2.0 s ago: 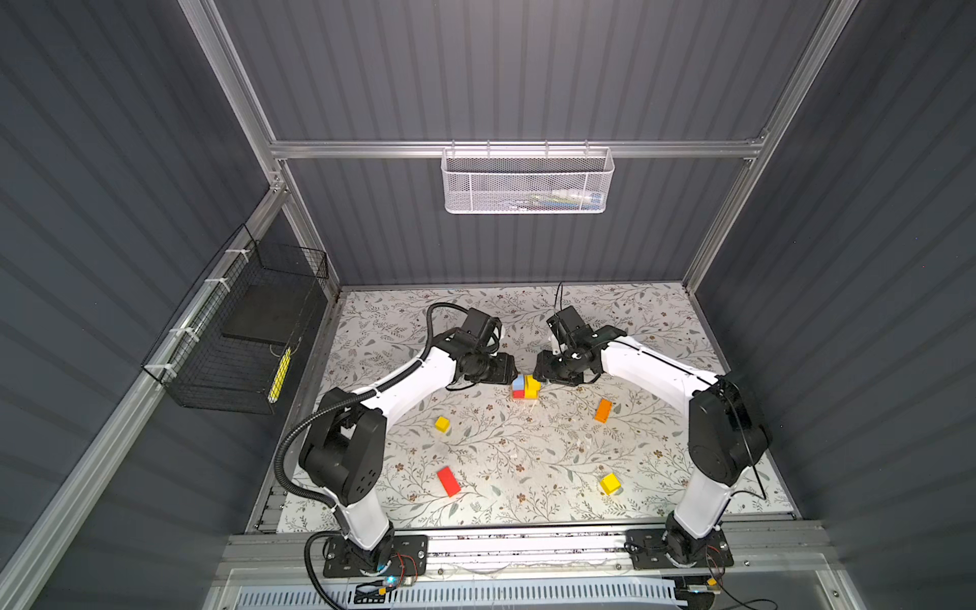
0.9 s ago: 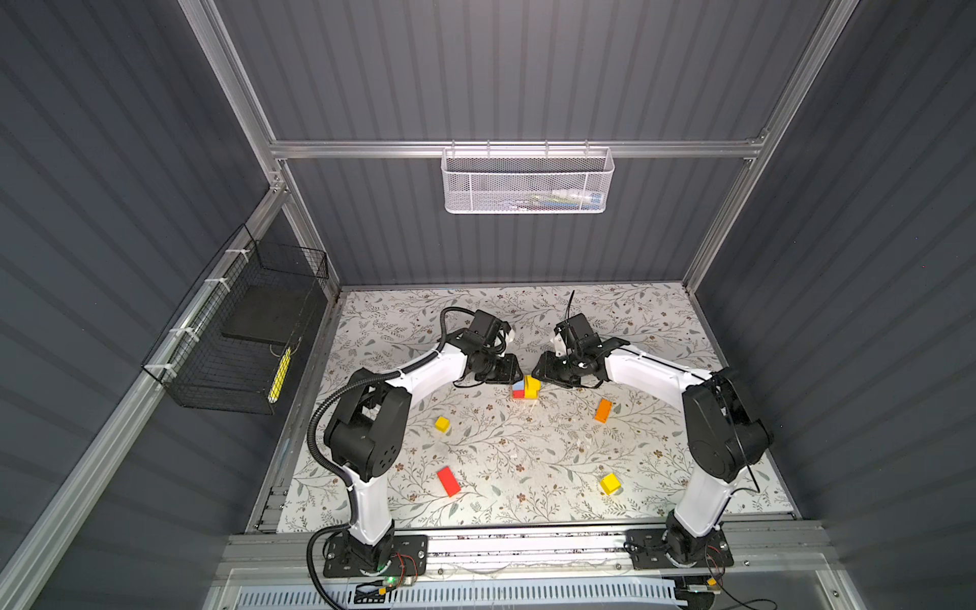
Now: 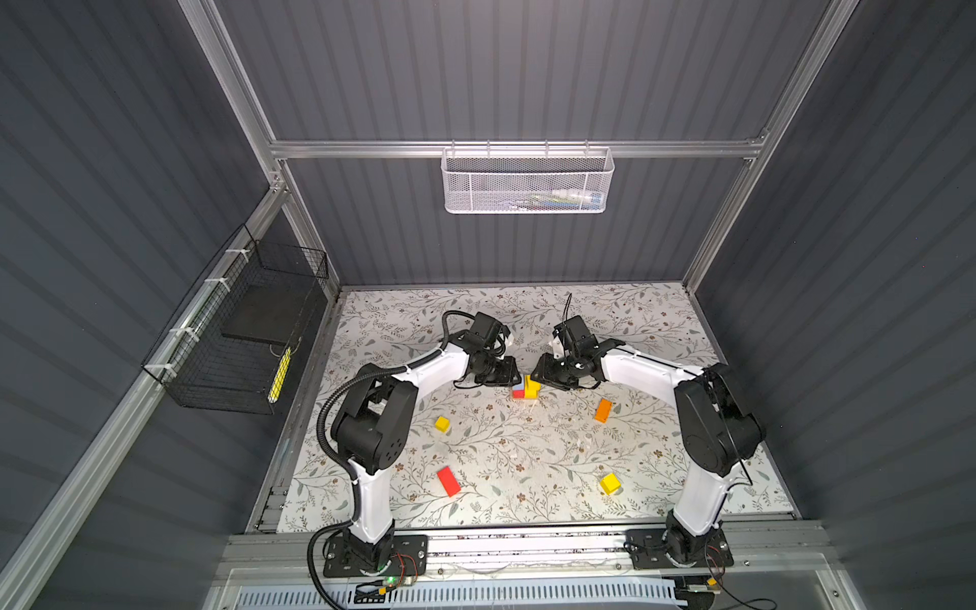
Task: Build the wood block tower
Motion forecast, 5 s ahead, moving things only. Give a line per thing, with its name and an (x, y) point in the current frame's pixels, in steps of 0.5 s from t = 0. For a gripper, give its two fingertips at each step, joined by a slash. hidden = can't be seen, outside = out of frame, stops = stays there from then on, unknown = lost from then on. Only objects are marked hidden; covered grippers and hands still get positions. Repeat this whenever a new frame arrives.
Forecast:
robot's left gripper: (510, 381)/(520, 381) (512, 380)/(520, 380) (513, 380)/(521, 380) (513, 381)/(521, 380) (513, 381)/(521, 380) (511, 381)/(523, 380) (512, 381)/(522, 380) (512, 381)/(522, 380) (511, 380)/(522, 378) (507, 372)/(522, 370) (462, 380)/(487, 378)

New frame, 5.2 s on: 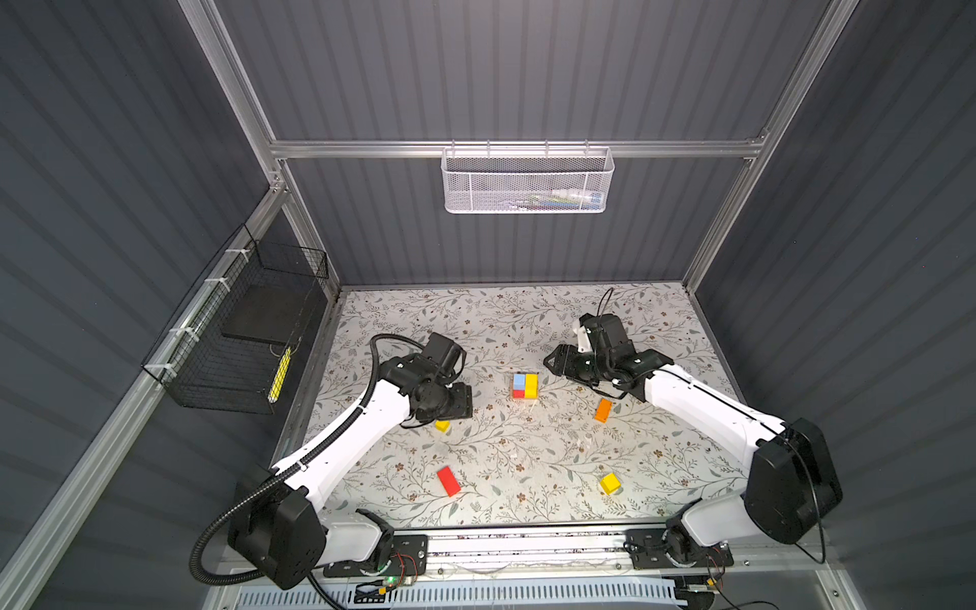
red rectangular block: (448, 480) (448, 480) (448, 480) (451, 478) (454, 474) hidden hidden hidden (564, 448) stops
robot's left gripper: (444, 415)/(472, 411) (430, 475)/(464, 470) (434, 485)/(465, 479) (444, 483)/(458, 480) (462, 460)/(473, 460) (495, 429)/(505, 433) (538, 428)/(546, 436) (561, 437)/(566, 447) (562, 444)/(567, 455) (560, 434)/(573, 463) (559, 403)/(575, 436)
robot's right gripper: (544, 362)/(562, 369) (551, 366)/(571, 373) (555, 368)/(575, 375) (556, 367)/(577, 375) (561, 370)/(582, 378) (585, 365)/(608, 374) (610, 364)/(635, 375) (623, 371)/(649, 382) (626, 372)/(652, 384) (622, 371)/(655, 386) (618, 366)/(654, 380)

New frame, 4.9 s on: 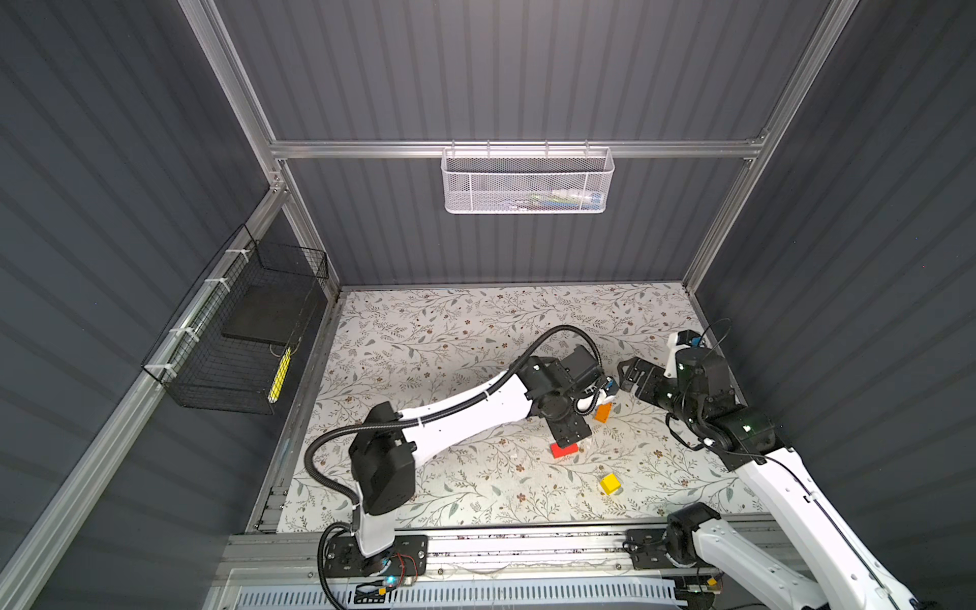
robot's left gripper: (564, 407)/(579, 439) (517, 390)/(537, 420) (476, 372)/(504, 388) (447, 367)/(476, 370) (443, 371)/(471, 370) (443, 373)/(471, 372) (443, 374)/(471, 372) (443, 374)/(471, 372) (443, 374)/(471, 373) (426, 370)/(453, 366) (423, 370)/(450, 364)
robot's right gripper: (619, 365)/(655, 381) (609, 372)/(639, 383) (570, 404)/(602, 408) (545, 433)/(579, 429) (542, 443)/(577, 436) (548, 450)/(579, 443) (551, 453)/(578, 447) (551, 455)/(578, 448) (552, 449)/(575, 443) (526, 400)/(550, 396) (520, 374)/(543, 375)

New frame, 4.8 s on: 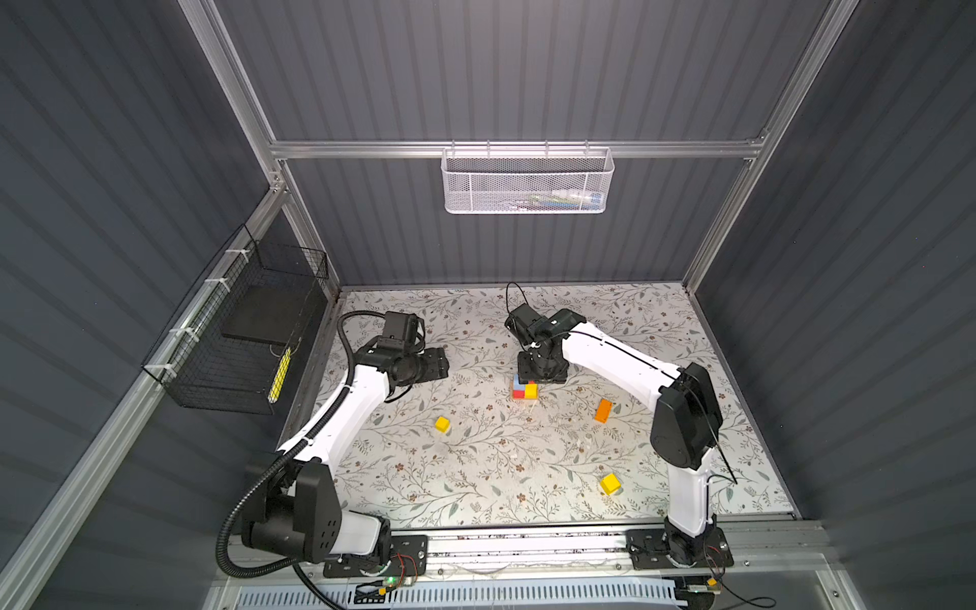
robot's right gripper: (524, 380)/(548, 379) (516, 374)/(539, 375) (514, 374)/(537, 375) (514, 377)/(537, 378) (514, 377)/(537, 378) (513, 377)/(537, 379) (511, 377)/(538, 379) (506, 371)/(540, 374) (558, 358)/(596, 369) (590, 377)/(615, 388) (585, 381)/(606, 390)

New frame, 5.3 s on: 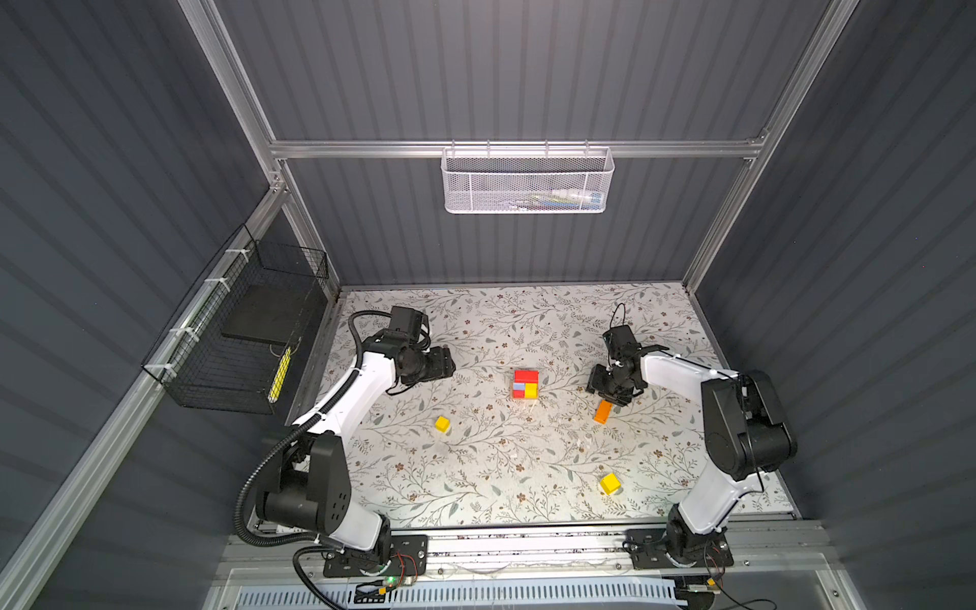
orange rectangular block: (602, 410) (598, 421) (594, 429) (592, 433) (593, 437) (591, 433) (589, 428) stops
robot's right gripper: (586, 390)/(605, 399) (587, 400)/(605, 409) (580, 412)/(598, 420) (582, 415)/(608, 422) (601, 452)/(603, 452) (593, 449)/(594, 449) (580, 430)/(581, 431) (577, 423)/(592, 427) (565, 413)/(602, 425) (565, 409)/(601, 425) (570, 415)/(599, 429)

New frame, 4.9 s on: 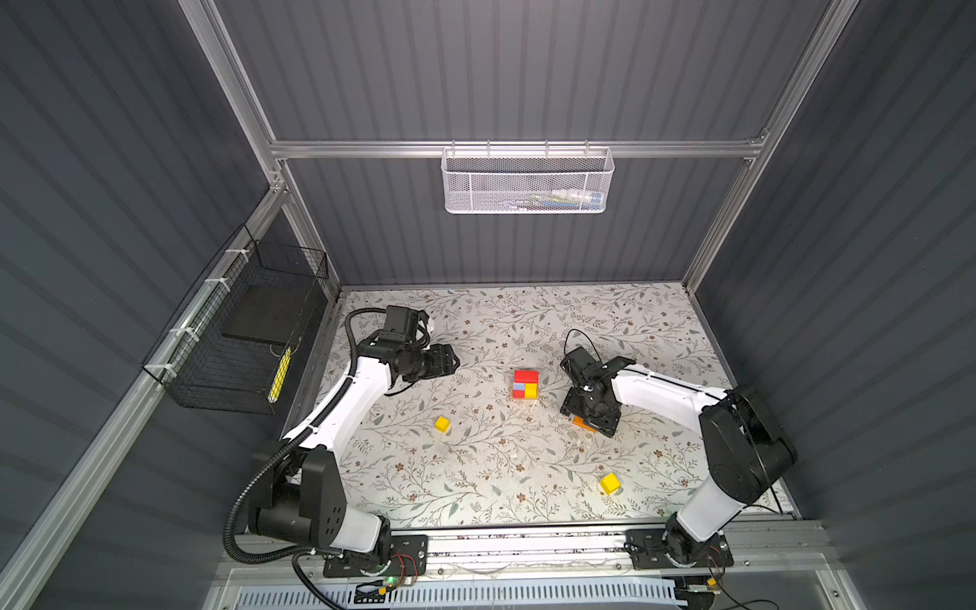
orange rectangular block: (584, 424) (584, 424) (586, 424) (585, 415) (573, 378) (540, 367) (530, 372) stops
robot's right gripper: (569, 414)/(600, 430) (572, 420)/(599, 431) (575, 420)/(598, 430) (575, 417)/(597, 425) (559, 373)/(582, 377) (524, 368)/(547, 369) (516, 373)/(539, 373) stops

